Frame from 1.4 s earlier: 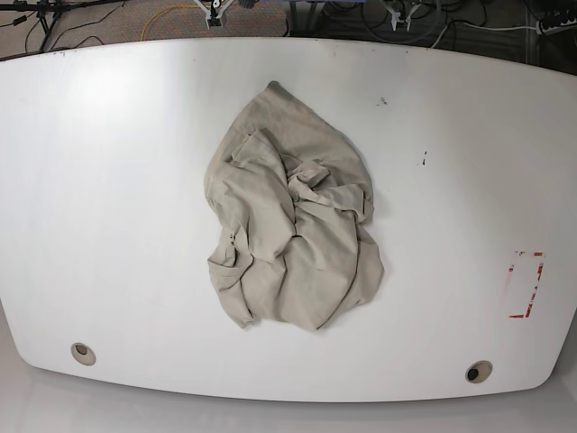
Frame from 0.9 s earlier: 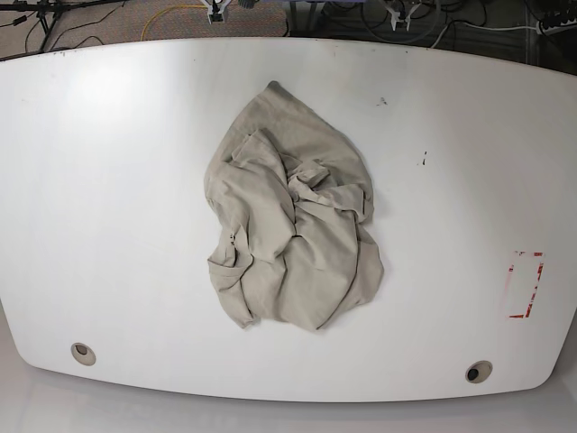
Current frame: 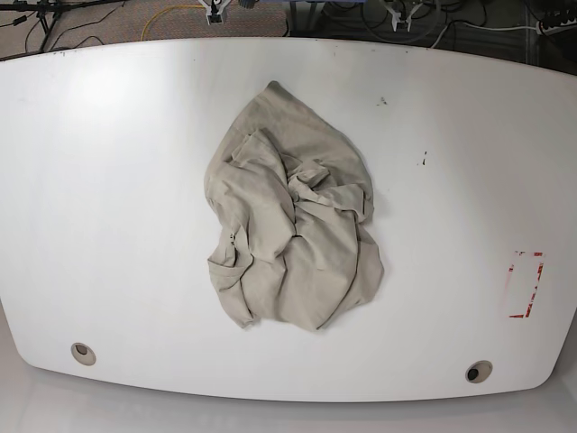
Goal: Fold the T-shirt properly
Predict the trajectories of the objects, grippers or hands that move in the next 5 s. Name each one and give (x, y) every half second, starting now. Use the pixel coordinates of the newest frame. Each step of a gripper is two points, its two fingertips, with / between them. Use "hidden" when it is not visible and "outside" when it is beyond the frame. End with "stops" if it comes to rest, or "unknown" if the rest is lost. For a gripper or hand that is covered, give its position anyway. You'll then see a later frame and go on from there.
robot's left gripper: outside outside (394, 14)/(393, 14) (392, 15)/(391, 15) (400, 16)/(399, 16) (399, 19)/(399, 19) outside outside outside outside outside
robot's right gripper: outside outside outside (242, 6)/(234, 6) outside outside outside outside outside outside outside

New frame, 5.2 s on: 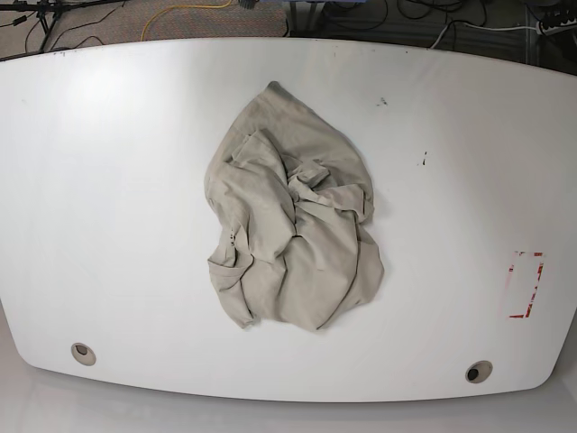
robot's left gripper: outside (469, 23)/(468, 23) (474, 43)/(473, 43) (473, 72)/(472, 72) (479, 113)/(478, 113) (497, 138)/(496, 138) (498, 143)/(497, 143) (499, 161)/(498, 161) (519, 175)/(476, 173) (518, 171)/(475, 169) (519, 176)/(474, 175)
robot's right gripper: outside outside (208, 1)/(199, 1) (206, 30)/(197, 31) (204, 71)/(196, 72) (197, 123)/(190, 124) (208, 131)/(200, 131) (207, 144)/(201, 144) (217, 203)/(178, 209) (228, 213)/(191, 219) (262, 201)/(230, 217)

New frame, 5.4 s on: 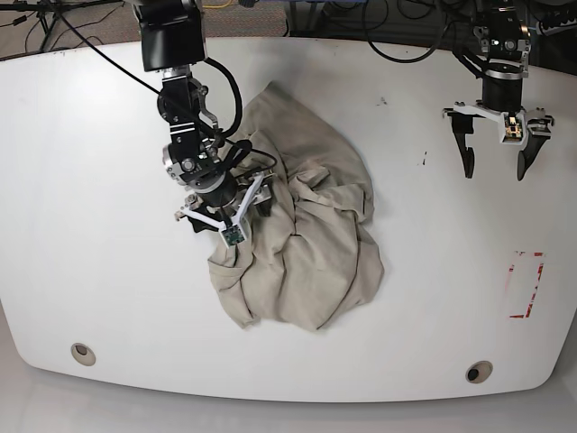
beige T-shirt: (292, 216) (310, 214) stops
robot's left gripper: (519, 178)/(474, 176) (519, 177)/(473, 175) (520, 175)/(475, 173) (521, 181)/(476, 179) (520, 181)/(475, 180) (515, 176)/(470, 175) (502, 168)/(456, 164) (504, 173)/(457, 169) (502, 178)/(456, 173) (505, 181)/(458, 177) (505, 177)/(457, 172)
robot's right gripper: (264, 218)/(232, 230) (288, 209)/(257, 222) (295, 209)/(263, 225) (289, 230)/(281, 234) (274, 231)/(271, 233) (265, 215)/(264, 216) (257, 221)/(249, 225) (269, 237)/(247, 251) (260, 259)/(237, 272) (196, 334)/(172, 341) (235, 309)/(212, 317)

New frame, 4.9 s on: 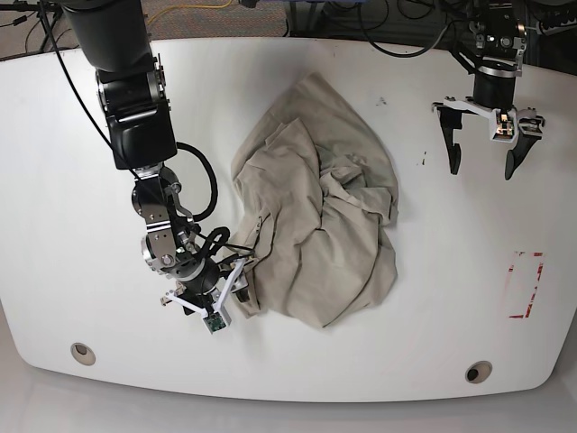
robot's left gripper: (505, 177)/(458, 172) (505, 171)/(457, 166) (505, 187)/(457, 182) (509, 200)/(461, 196) (513, 215)/(463, 212) (506, 207)/(457, 206) (509, 208)/(460, 204) (509, 215)/(459, 212) (468, 231)/(419, 226) (458, 252)/(408, 244) (438, 264)/(387, 253)
robot's right gripper: (240, 306)/(218, 314) (239, 310)/(217, 317) (285, 321)/(263, 330) (261, 316)/(239, 325) (252, 306)/(230, 315) (244, 270)/(223, 280) (263, 236)/(230, 253) (252, 237)/(219, 250) (233, 223)/(200, 238) (270, 208)/(241, 225) (246, 233)/(216, 251)

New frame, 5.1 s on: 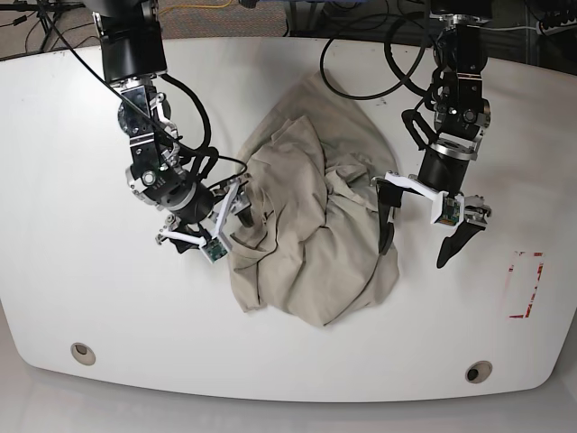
beige T-shirt: (317, 208) (317, 208) (318, 208) (320, 206) (325, 200) (327, 199) (313, 202) (298, 204) (286, 201) (282, 200) (280, 200)
robot's left gripper: (436, 263)/(386, 251) (445, 259)/(395, 248) (441, 257)/(394, 247) (439, 250)/(391, 240) (440, 251)/(392, 241) (429, 249)/(383, 237) (383, 196)/(379, 195) (398, 178)/(377, 171) (394, 184)/(361, 171) (376, 210)/(341, 194) (402, 187)/(362, 167)
robot's right gripper: (248, 226)/(218, 245) (299, 202)/(270, 224) (279, 189)/(252, 207) (289, 180)/(263, 199) (296, 172)/(275, 193) (293, 185)/(293, 186) (238, 209)/(237, 210) (212, 237)/(211, 237) (175, 243)/(174, 243) (170, 242)/(167, 243) (139, 250)/(122, 254)

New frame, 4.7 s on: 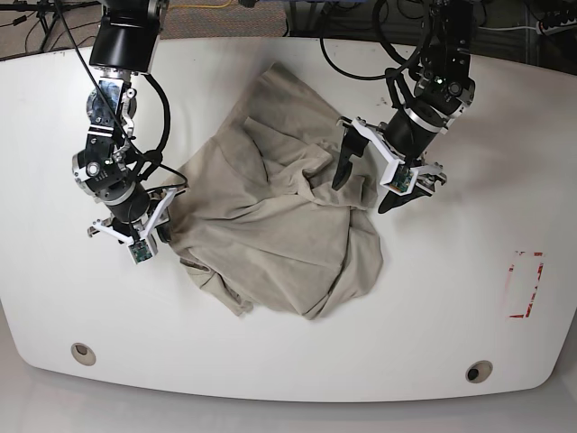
robot's left gripper: (377, 209)/(338, 189) (392, 187)/(352, 164) (375, 207)/(339, 187) (359, 229)/(324, 210) (373, 217)/(336, 198) (390, 221)/(353, 204) (393, 227)/(355, 209) (396, 228)/(358, 210) (399, 228)/(361, 209) (399, 228)/(361, 210) (416, 231)/(374, 214)
robot's right gripper: (166, 243)/(155, 247) (140, 247)/(119, 251) (170, 263)/(144, 272) (180, 249)/(159, 257) (175, 238)/(155, 245) (171, 238)/(150, 245) (177, 234)/(157, 241) (186, 229)/(166, 235) (176, 219)/(147, 224) (183, 210)/(154, 215) (176, 208)/(174, 209)

